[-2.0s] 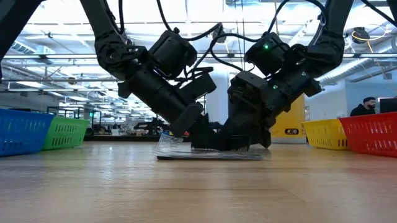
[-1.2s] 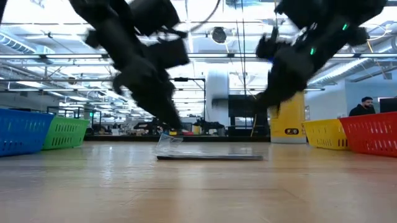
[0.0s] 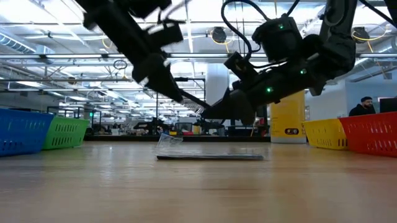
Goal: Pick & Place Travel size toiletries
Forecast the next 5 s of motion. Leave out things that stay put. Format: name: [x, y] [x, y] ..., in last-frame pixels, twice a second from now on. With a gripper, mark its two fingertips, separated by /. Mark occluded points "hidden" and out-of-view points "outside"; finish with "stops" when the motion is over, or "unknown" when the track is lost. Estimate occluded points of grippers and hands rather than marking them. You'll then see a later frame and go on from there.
black comb: [195, 105] [195, 106] [198, 111] [150, 80] [16, 28] [1, 93] hidden hidden hidden hidden hidden
robot's left gripper: [182, 94]/[184, 99] [188, 113]/[188, 115] [191, 110]/[191, 111] [155, 86]/[155, 86] [7, 5]/[6, 4] outside outside [67, 78]/[70, 61] [157, 71]/[154, 57] [206, 119]/[203, 114] [202, 158]/[202, 158]
robot's right gripper: [205, 114]/[205, 114] [205, 116]/[205, 115] [207, 121]/[207, 121] [208, 133]/[211, 130] [222, 138]/[224, 134] [229, 141]/[230, 139] [226, 138]/[228, 135] [225, 136]/[227, 134] [223, 129]/[222, 128] [233, 109]/[220, 113] [251, 127]/[230, 121]

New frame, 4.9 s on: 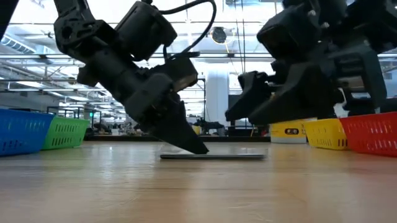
black comb in clear wrapper: [212, 156] [214, 156] [214, 155] [213, 155] [211, 155] [211, 155] [215, 154] [214, 151] [224, 152] [229, 155] [221, 154]
robot's left gripper: [203, 155]/[203, 155] [199, 162]/[199, 162] [199, 162]/[199, 162] [207, 153]/[207, 153] [218, 138]/[218, 138] [205, 141]/[205, 141] [208, 169]/[208, 169] [212, 171]/[212, 171] [216, 166]/[216, 166] [218, 148]/[218, 147] [183, 133]/[183, 133]
robot's right gripper: [250, 118]/[228, 116] [256, 155]/[236, 136] [244, 150]/[234, 130] [239, 145]/[231, 128] [237, 147]/[234, 142] [239, 148]/[233, 140] [239, 153]/[225, 135] [233, 145]/[225, 132] [237, 150]/[228, 137] [231, 141]/[226, 133] [243, 134]/[233, 125]

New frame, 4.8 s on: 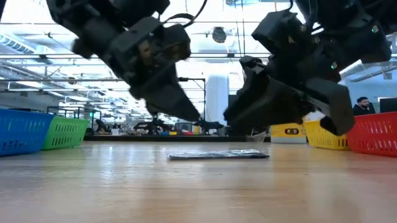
black comb in clear wrapper: [219, 154] [223, 153] [228, 153] [229, 149] [228, 147] [225, 148] [221, 150] [212, 132] [197, 93] [195, 86] [155, 75]
robot's left gripper: [200, 115]/[200, 115] [193, 151]/[193, 151] [208, 165]/[208, 165] [212, 159]/[212, 158] [218, 153]/[218, 152] [220, 149]/[220, 149] [221, 144]/[221, 144] [181, 79]/[181, 79] outside [169, 60]/[167, 56] [178, 66]/[178, 66]
robot's right gripper: [232, 124]/[225, 116] [244, 149]/[231, 139] [239, 153]/[229, 141] [230, 139]/[224, 127] [236, 146]/[228, 136] [238, 142]/[221, 124] [231, 155]/[223, 145] [214, 138]/[214, 137] [191, 77]/[191, 77] [191, 76]/[191, 76] [190, 73]/[190, 73]

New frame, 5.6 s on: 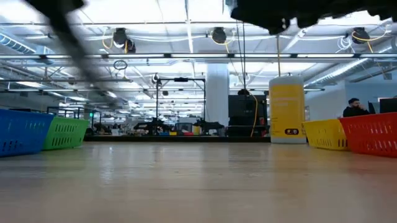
black comb in clear wrapper: [78, 55] hidden [6, 100] hidden hidden hidden hidden hidden hidden hidden hidden
robot's left gripper: [87, 34]/[86, 34] outside outside outside [64, 30]/[64, 15] [113, 13]/[110, 6] [147, 34]/[147, 33] [158, 45]/[158, 45] [111, 25]/[111, 25] [107, 25]/[106, 23] [84, 29]/[82, 28]
robot's right gripper: [230, 9]/[226, 16] [253, 21]/[246, 30] [253, 16]/[246, 25] [253, 16]/[246, 26] [245, 51]/[238, 59] [257, 35]/[257, 35] [308, 30]/[308, 30] [318, 44]/[318, 44] stops

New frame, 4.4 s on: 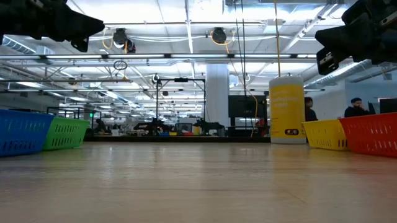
robot's left gripper: [107, 25]/[106, 23] [84, 24]/[82, 23] [87, 46]/[86, 45] stops
robot's right gripper: [318, 44]/[318, 45] [318, 44]/[318, 44] [318, 43]/[317, 43] [318, 43]/[317, 43] [318, 43]/[317, 43] [318, 44]/[318, 44] [319, 53]/[318, 53] [306, 68]/[306, 68] [310, 67]/[310, 67] [309, 60]/[309, 60] [309, 60]/[308, 60]

